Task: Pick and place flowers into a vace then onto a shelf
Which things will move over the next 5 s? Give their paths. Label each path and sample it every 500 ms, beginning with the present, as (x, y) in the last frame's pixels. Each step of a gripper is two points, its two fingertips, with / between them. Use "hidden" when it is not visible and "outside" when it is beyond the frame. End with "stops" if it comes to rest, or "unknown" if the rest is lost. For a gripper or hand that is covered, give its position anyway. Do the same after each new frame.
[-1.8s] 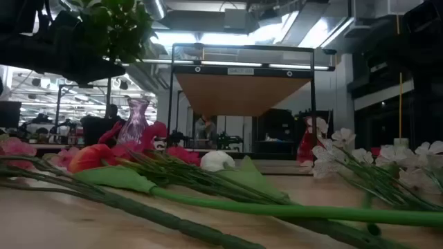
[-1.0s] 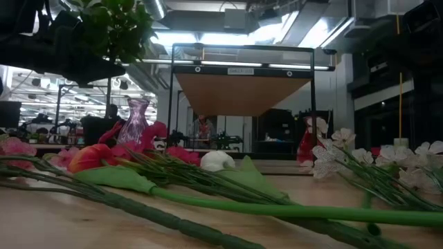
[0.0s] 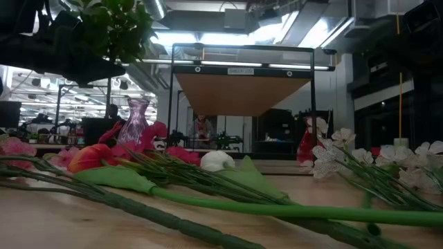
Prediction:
robot's right gripper: (377, 37)/(373, 39) (377, 37)/(373, 39) (377, 37)/(373, 39) (377, 37)/(373, 39) (377, 37)/(373, 39) (377, 37)/(373, 39) (377, 37)/(373, 39) (377, 37)/(373, 39) (377, 37)/(373, 39) (377, 37)/(373, 39) (366, 42)/(363, 44)

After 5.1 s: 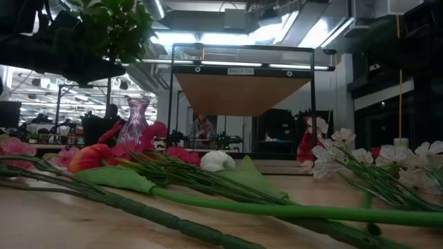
robot's left gripper: (126, 72)/(126, 72) (126, 72)/(126, 72) (125, 68)/(125, 68) (125, 68)/(125, 68) (127, 58)/(127, 58) (137, 58)/(137, 58) (140, 63)/(140, 63) (141, 63)/(141, 63) (146, 60)/(146, 60) (149, 55)/(149, 55) (150, 59)/(150, 59)
robot's right gripper: (365, 43)/(362, 45) (365, 43)/(362, 45) (364, 45)/(363, 45) (364, 43)/(363, 43) (357, 34)/(357, 35) (356, 31)/(355, 31) (344, 36)/(343, 36) (339, 33)/(338, 33) (329, 36)/(329, 37) (325, 30)/(325, 30) (347, 22)/(346, 23)

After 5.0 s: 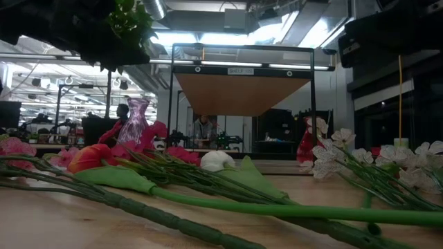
robot's left gripper: (150, 59)/(150, 59) (151, 48)/(151, 48) (146, 45)/(146, 44) stops
robot's right gripper: (347, 22)/(346, 23) (365, 19)/(363, 20) (344, 39)/(344, 39) (345, 24)/(345, 25) (339, 40)/(338, 41) (364, 14)/(363, 15) (373, 38)/(373, 38) (399, 41)/(399, 42) (426, 16)/(425, 19) (361, 47)/(362, 49) (349, 42)/(359, 61)

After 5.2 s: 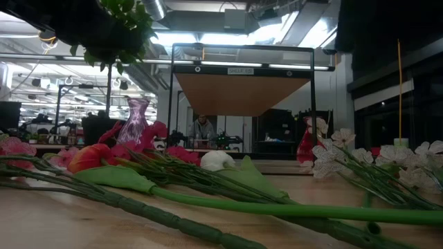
white flower bunch: (383, 170) (383, 170) (383, 170) (383, 170) (381, 170) (375, 168) (369, 167) (367, 156) (368, 137) (379, 98) (374, 71)
robot's right gripper: (344, 59)/(359, 73) (373, 116)/(389, 122) (369, 135)/(388, 139) (374, 167)/(396, 166) (366, 164)/(392, 166) (366, 191)/(394, 192) (380, 195)/(396, 196) (388, 190)/(388, 190) (409, 130)/(409, 130) (425, 82)/(425, 82) (409, 55)/(409, 55)

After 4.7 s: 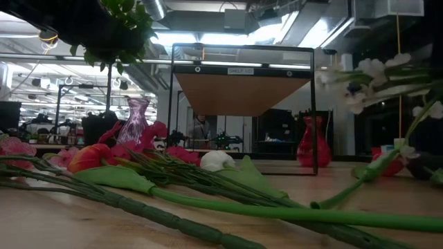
white flower bunch: (384, 83) (368, 63) (352, 44) (336, 24) (316, 32) (296, 39) (298, 42) (305, 38) (313, 43) (308, 48) (303, 56)
robot's left gripper: (145, 44)/(145, 44) (146, 43)/(146, 43) (146, 43)/(146, 43) (146, 43)/(146, 43) (146, 42)/(146, 42) (147, 42)/(146, 42) (149, 41)/(149, 41) (151, 34)/(151, 34) (153, 31)/(152, 30) stops
robot's right gripper: (435, 71)/(435, 71) (391, 42)/(391, 42) (370, 18)/(370, 18) (329, 24)/(329, 24) (314, 34)/(314, 34) (298, 49)/(298, 49) (292, 41)/(292, 41) (296, 27)/(296, 27) (304, 35)/(304, 35) (303, 38)/(303, 38) (294, 53)/(294, 53)

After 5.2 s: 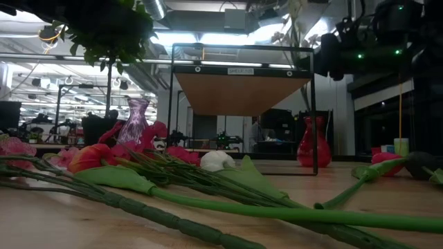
white flower bunch: (300, 60) (306, 69) (301, 73) (298, 77) (296, 81) (294, 82) (293, 82) (284, 85) stops
robot's right gripper: (292, 60)/(292, 60) (302, 67)/(302, 67) (295, 78)/(295, 78) (292, 82)/(293, 82) (291, 81)/(294, 82) (293, 83)/(296, 84) (296, 76)/(300, 77) (301, 71)/(305, 72) (303, 54)/(306, 56) (295, 32)/(295, 33) (317, 27)/(317, 27)

